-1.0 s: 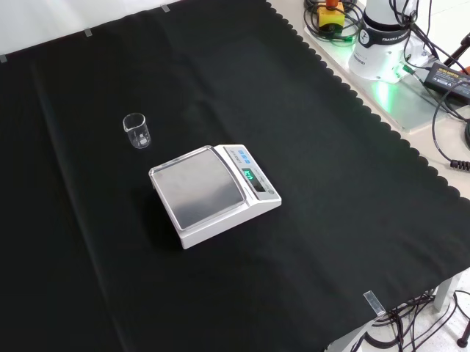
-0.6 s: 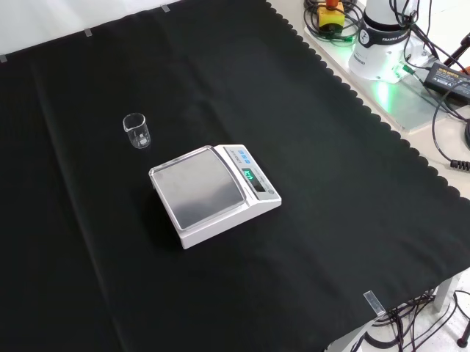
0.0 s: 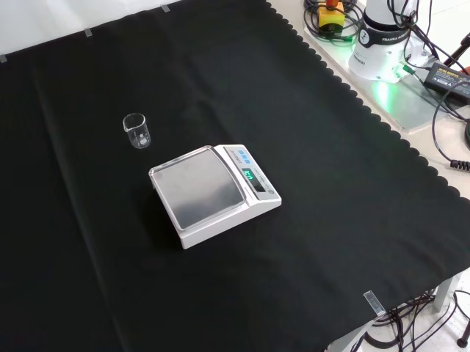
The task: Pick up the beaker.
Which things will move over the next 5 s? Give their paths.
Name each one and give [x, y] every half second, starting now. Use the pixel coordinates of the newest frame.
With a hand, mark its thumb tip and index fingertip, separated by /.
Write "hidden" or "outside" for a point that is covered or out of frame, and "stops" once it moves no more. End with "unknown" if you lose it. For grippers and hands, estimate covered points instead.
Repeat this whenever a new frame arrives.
white five-fingered robot hand: outside outside [170, 16]/[113, 2] [159, 63]/[102, 50] [148, 109]/[92, 97] [152, 131]/[97, 121] [152, 132]/[100, 121] [153, 134]/[102, 123] [154, 136]/[105, 126] [156, 138]/[108, 130] [156, 140]/[112, 136]

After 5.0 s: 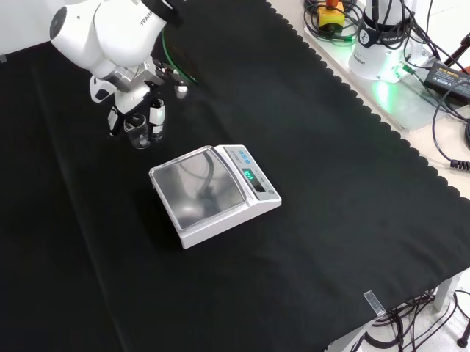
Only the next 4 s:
white five-fingered robot hand: [156, 140]/[112, 136] [157, 139]/[116, 139] [155, 135]/[117, 133] [154, 135]/[119, 132] [156, 147]/[120, 142] [156, 150]/[122, 144] [155, 146]/[121, 140] [154, 138]/[120, 133] [156, 137]/[121, 131]

